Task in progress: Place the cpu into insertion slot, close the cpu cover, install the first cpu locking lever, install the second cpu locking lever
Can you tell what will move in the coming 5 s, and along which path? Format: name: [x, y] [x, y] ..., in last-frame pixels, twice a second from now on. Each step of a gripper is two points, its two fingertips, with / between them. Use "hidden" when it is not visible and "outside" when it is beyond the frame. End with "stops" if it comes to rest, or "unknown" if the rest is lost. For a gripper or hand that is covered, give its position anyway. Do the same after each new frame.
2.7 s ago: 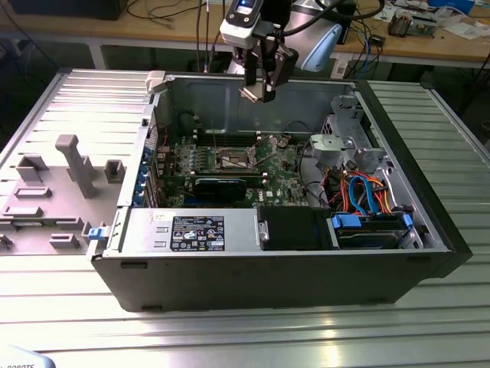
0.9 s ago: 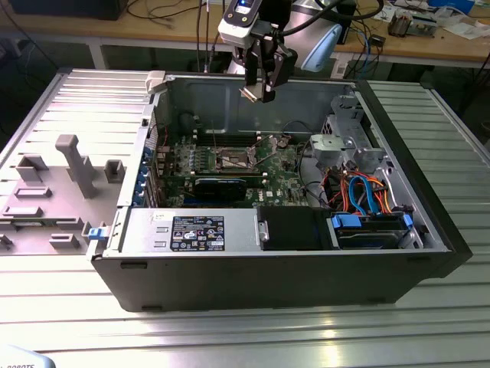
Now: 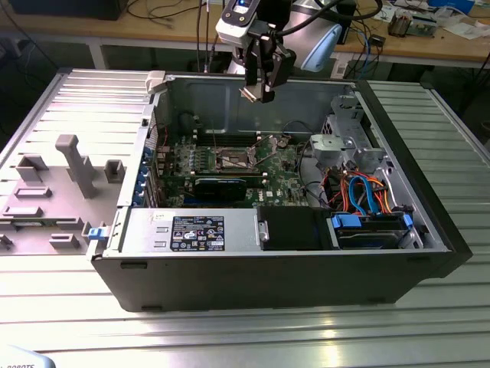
gripper: [265, 101]/[252, 88] [265, 101]/[252, 88] [265, 101]/[252, 88] [265, 101]/[252, 88] [264, 102]/[253, 89] [264, 102]/[253, 89] [264, 102]/[253, 89] [262, 105]/[253, 91] [256, 108]/[248, 95] stops

